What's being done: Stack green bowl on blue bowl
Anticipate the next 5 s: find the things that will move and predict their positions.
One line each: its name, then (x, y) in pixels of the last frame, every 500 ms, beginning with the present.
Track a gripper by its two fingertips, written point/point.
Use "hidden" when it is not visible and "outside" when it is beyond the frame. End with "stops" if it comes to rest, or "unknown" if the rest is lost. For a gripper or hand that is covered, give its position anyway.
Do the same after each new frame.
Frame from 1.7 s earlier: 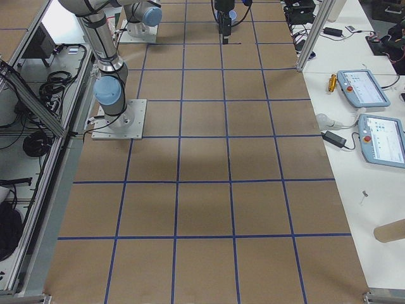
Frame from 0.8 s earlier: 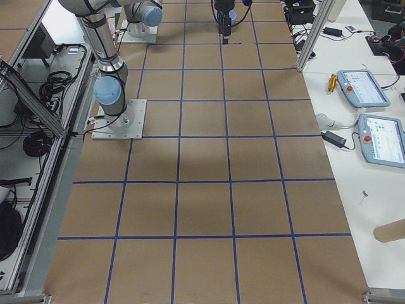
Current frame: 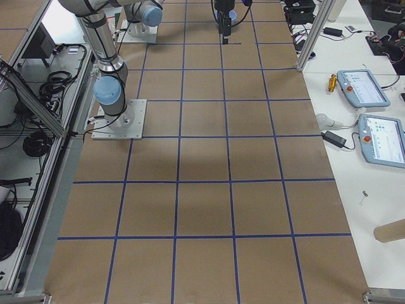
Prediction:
robot's left gripper: outside outside outside outside outside outside outside outside outside outside outside/(227, 0)

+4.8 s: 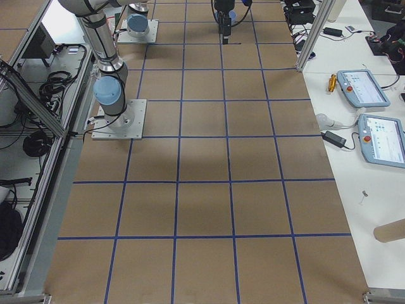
robot's left gripper: outside (223, 5)/(223, 5) (222, 12)/(222, 12) (221, 14)/(221, 14) (221, 13)/(220, 15) (224, 5)/(220, 14) (222, 1)/(220, 10) outside outside stops

